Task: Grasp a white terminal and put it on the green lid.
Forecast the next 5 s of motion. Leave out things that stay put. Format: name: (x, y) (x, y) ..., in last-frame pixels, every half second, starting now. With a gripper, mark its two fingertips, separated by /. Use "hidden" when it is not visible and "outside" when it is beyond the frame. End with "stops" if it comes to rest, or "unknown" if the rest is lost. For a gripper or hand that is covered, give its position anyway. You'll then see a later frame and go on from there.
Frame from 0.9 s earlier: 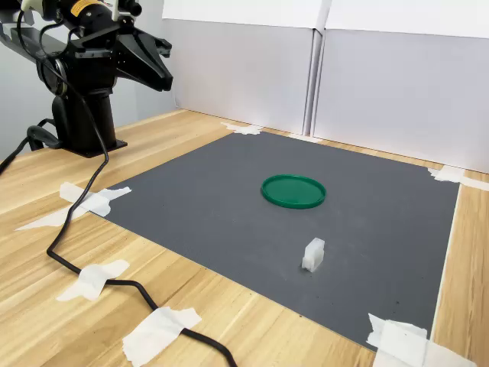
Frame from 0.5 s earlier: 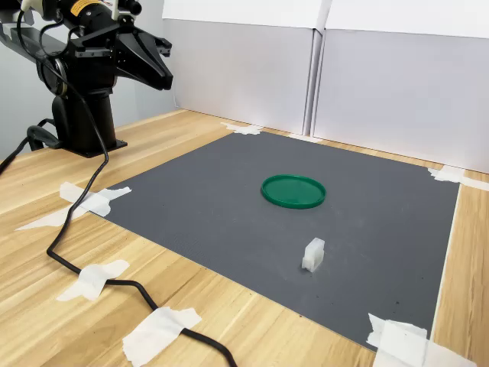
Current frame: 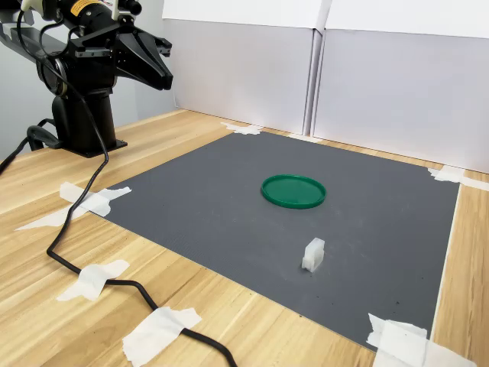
black robot gripper: (162, 88)/(169, 86) (163, 62)/(170, 61) (170, 47)/(179, 45) (192, 51)/(205, 48) (236, 82)/(257, 75) (285, 156)/(303, 134) (289, 221)/(306, 188) (308, 247)/(321, 210) (310, 250)/(324, 213) (322, 210)/(333, 177) (294, 228)/(314, 190)

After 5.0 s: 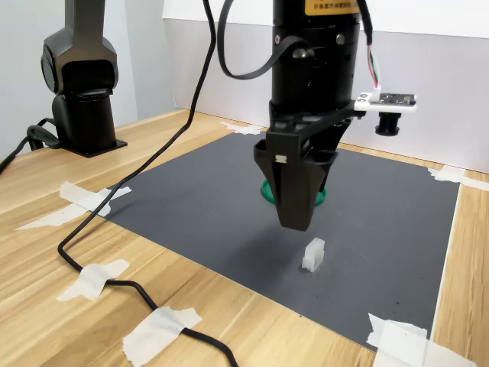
white terminal connector: (313, 255) (313, 255) (313, 255) hidden hidden hidden hidden hidden (296, 183) stops
black robot gripper: (294, 228)/(314, 190) (297, 247)/(315, 209) (300, 266)/(316, 227) (303, 271)/(316, 240) (306, 273)/(315, 251) (314, 206)/(319, 192) (293, 183)/(296, 173) (293, 184)/(294, 174) (281, 143)/(284, 133) (215, 58)/(221, 48) (167, 64)/(172, 53)

